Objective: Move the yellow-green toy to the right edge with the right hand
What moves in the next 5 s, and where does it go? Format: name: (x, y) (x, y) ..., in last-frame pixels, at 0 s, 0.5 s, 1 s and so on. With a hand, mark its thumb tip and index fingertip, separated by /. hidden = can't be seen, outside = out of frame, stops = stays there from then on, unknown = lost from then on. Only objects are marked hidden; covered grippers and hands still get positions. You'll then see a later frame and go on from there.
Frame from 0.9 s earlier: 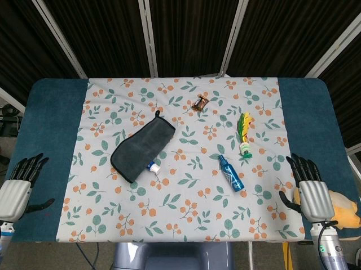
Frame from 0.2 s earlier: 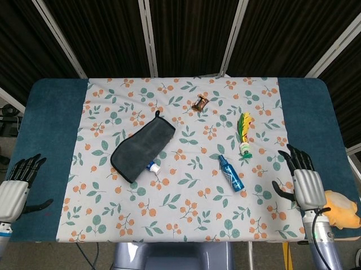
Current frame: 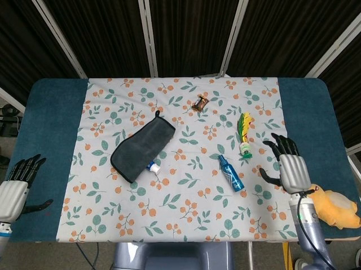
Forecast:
yellow-green feather shuttlecock: (244, 135) (244, 135) (244, 135) (244, 135) (244, 135) (244, 135) (244, 135) (244, 135) (243, 133) (240, 126) (248, 123)
right robot hand: (260, 168)/(263, 142) (243, 144)/(244, 125) (240, 137)/(245, 121) (243, 136)/(249, 122) (239, 134)/(247, 123) (239, 135)/(246, 123) (239, 136)/(246, 127) (239, 137)/(245, 131) (238, 135)/(244, 131) (236, 130)/(241, 127) (244, 128)/(249, 123)

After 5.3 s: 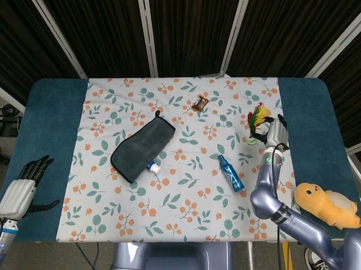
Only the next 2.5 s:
yellow-green feather shuttlecock: (257, 122) (273, 138) (273, 154) (269, 159) (272, 162) (273, 167)
left robot hand: (59, 200)/(54, 159) (63, 200)/(59, 159) (66, 200)/(61, 159) (65, 200)/(60, 159) stops
right robot hand: (253, 128)/(259, 121) (269, 144)/(279, 138) (269, 158)/(281, 153) (266, 165)/(278, 159) (270, 170)/(283, 158) (290, 179)/(307, 152)

